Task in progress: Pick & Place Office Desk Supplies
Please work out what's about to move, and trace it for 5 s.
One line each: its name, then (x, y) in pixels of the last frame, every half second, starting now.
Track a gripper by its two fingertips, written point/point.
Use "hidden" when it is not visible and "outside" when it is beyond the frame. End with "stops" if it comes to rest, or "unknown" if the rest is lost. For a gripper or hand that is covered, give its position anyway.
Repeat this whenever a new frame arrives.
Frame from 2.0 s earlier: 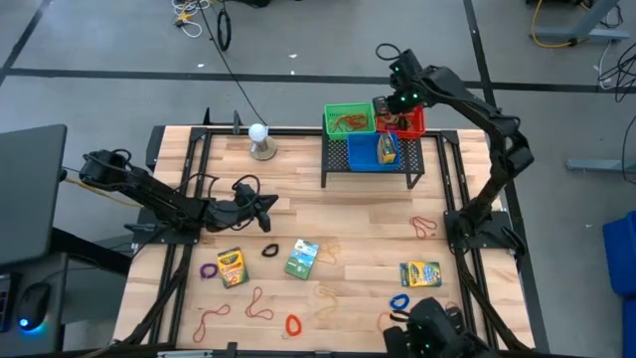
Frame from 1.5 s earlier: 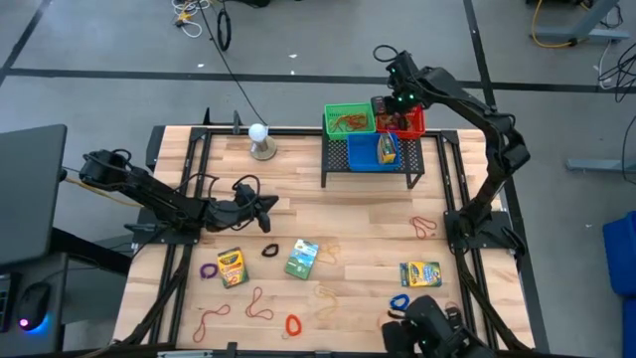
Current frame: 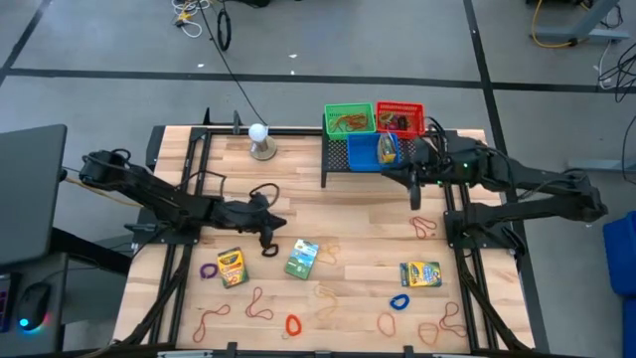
yellow crayon box: (233, 267) (233, 267) (233, 267) (233, 268) (233, 269) (234, 270) (243, 255) (253, 240) (274, 220) (293, 218) (297, 219)
robot's left gripper: (287, 221)/(287, 222) (277, 240)/(277, 240) (259, 251)/(259, 251) (231, 253)/(231, 253) (229, 249)/(232, 257) (230, 256)/(231, 259) (231, 253)/(231, 253) (247, 226)/(247, 227) (282, 204)/(282, 204) (312, 214)/(310, 216) (297, 214)/(298, 216)
robot's right gripper: (380, 172)/(380, 171) (381, 201)/(381, 201) (380, 206)/(380, 205) (379, 202)/(379, 202) stops

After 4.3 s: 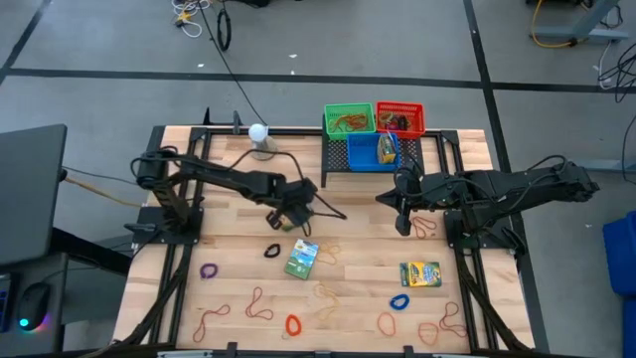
yellow crayon box: (290, 219) (297, 218) (297, 220) (306, 219) (313, 221) (320, 223) stops
robot's left gripper: (303, 208)/(303, 209) (313, 207)/(312, 213) (272, 227)/(272, 227) (287, 213)/(287, 213) (302, 222)/(302, 222) (308, 226)/(308, 226) (307, 223)/(307, 223) (298, 223)/(298, 223) (298, 229)/(298, 229) stops
robot's right gripper: (376, 199)/(376, 198) (376, 200)/(377, 200) (378, 201)/(378, 201) (378, 199)/(378, 198) (378, 215)/(378, 215) (349, 232)/(353, 231) (334, 220)/(342, 219) (329, 222)/(336, 222) (329, 221)/(338, 220) stops

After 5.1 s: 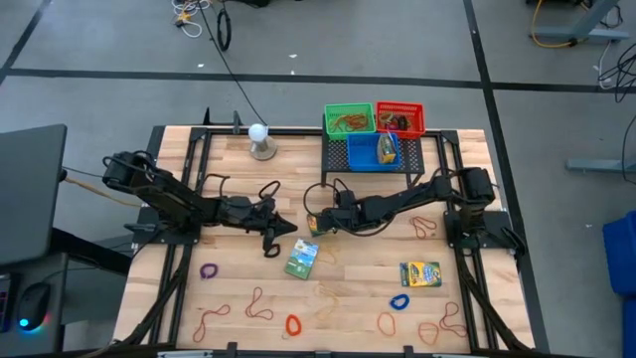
yellow crayon box: (322, 223) (321, 223) (337, 222) (354, 218) (368, 213) (364, 217) (359, 221) (357, 225) (355, 225) (355, 225) hidden
robot's right gripper: (330, 219)/(339, 218) (333, 219)/(335, 219) (344, 218)/(344, 218) (371, 209)/(371, 209) (381, 207)/(381, 207) (368, 216)/(368, 216) (362, 222)/(362, 222) (358, 226)/(361, 222) (356, 229)/(360, 223) (355, 235)/(360, 226) (338, 238)/(341, 231)

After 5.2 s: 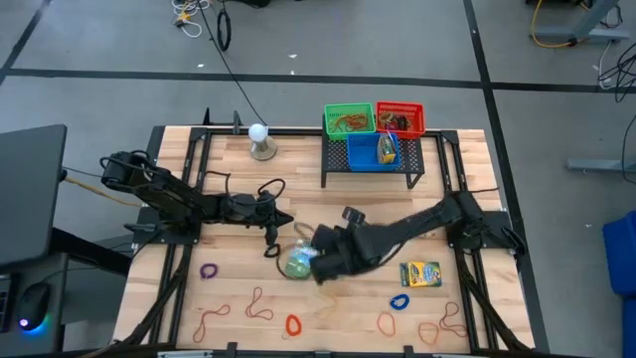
yellow crayon box: hidden hidden (358, 229) (357, 226) (358, 227) (358, 227) (361, 220) (366, 178) (377, 150) stops
robot's left gripper: (293, 219)/(294, 219) (295, 215)/(295, 215) (293, 205)/(293, 206) stops
robot's right gripper: (331, 235)/(332, 234) (337, 227)/(337, 227) (371, 227)/(373, 224) (359, 227)/(368, 217) (357, 228)/(365, 219) (360, 228)/(367, 222) (361, 229)/(366, 226) (369, 169)/(375, 168) (375, 147)/(382, 146) stops

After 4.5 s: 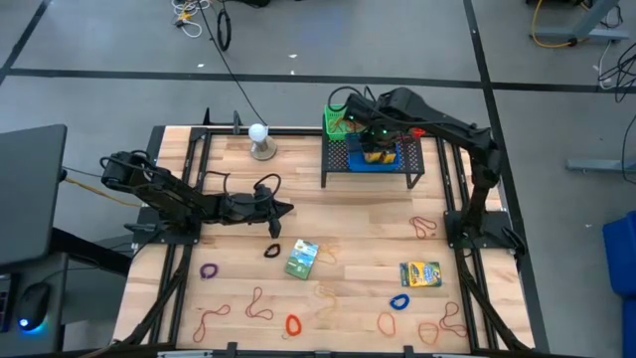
robot's right gripper: (370, 150)/(377, 149) (371, 147)/(378, 147) (371, 148)/(378, 147) (372, 147)/(378, 146) (371, 147)/(379, 146) (370, 147)/(380, 146) (372, 143)/(383, 141) (368, 144)/(387, 141) (366, 144)/(385, 141) (361, 142)/(381, 138) (369, 129)/(393, 127)

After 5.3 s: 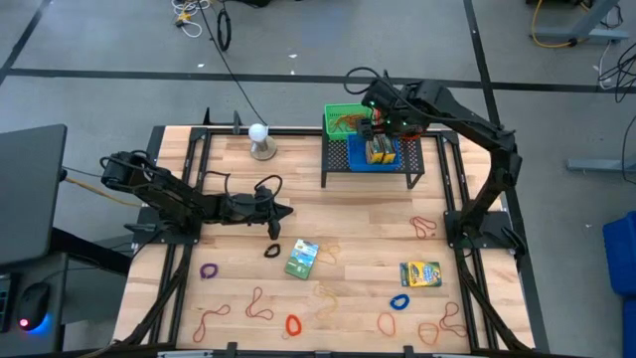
robot's right gripper: (366, 135)/(393, 134) (368, 141)/(394, 140) (365, 146)/(388, 145) (366, 147)/(385, 147) (369, 146)/(385, 145) (374, 140)/(390, 139) (374, 141)/(389, 139) (375, 139)/(390, 138) (374, 142)/(389, 139) (374, 141)/(389, 139) (378, 145)/(392, 142)

